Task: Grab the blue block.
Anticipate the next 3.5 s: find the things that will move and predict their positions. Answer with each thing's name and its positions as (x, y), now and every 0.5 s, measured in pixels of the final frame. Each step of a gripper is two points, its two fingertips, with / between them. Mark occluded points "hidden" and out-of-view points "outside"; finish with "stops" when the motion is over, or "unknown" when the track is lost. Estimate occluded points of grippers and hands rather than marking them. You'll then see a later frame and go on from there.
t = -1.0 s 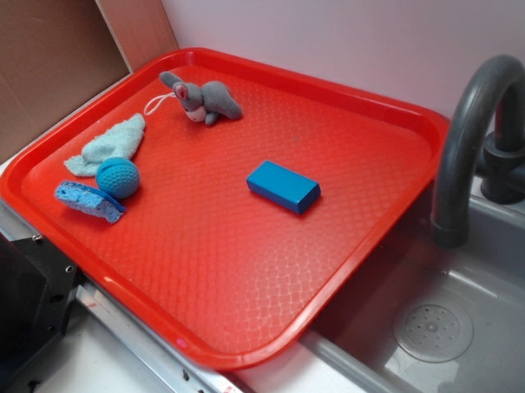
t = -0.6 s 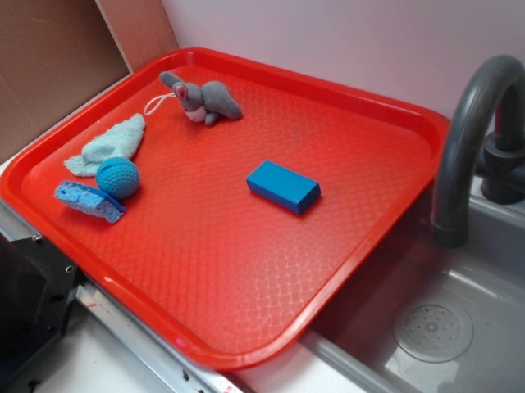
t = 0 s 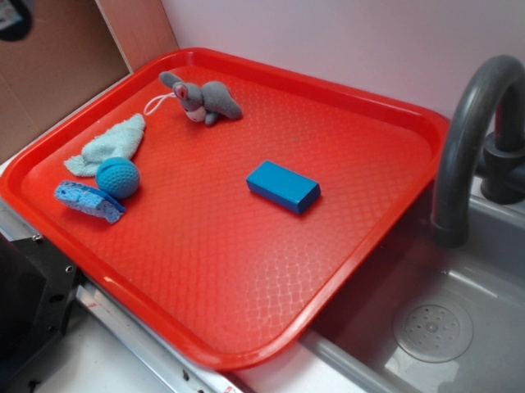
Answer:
blue rectangular block: (283, 187) (283, 187) (283, 187) (283, 187) (283, 187) (282, 188) (279, 192) (237, 112)
robot's right gripper: outside/(51, 22) (177, 10)/(142, 58) (255, 74)/(218, 115) (291, 130)/(252, 170) (297, 157)/(258, 194) (293, 163)/(256, 198) (289, 169)/(258, 198) (232, 97)/(216, 132)

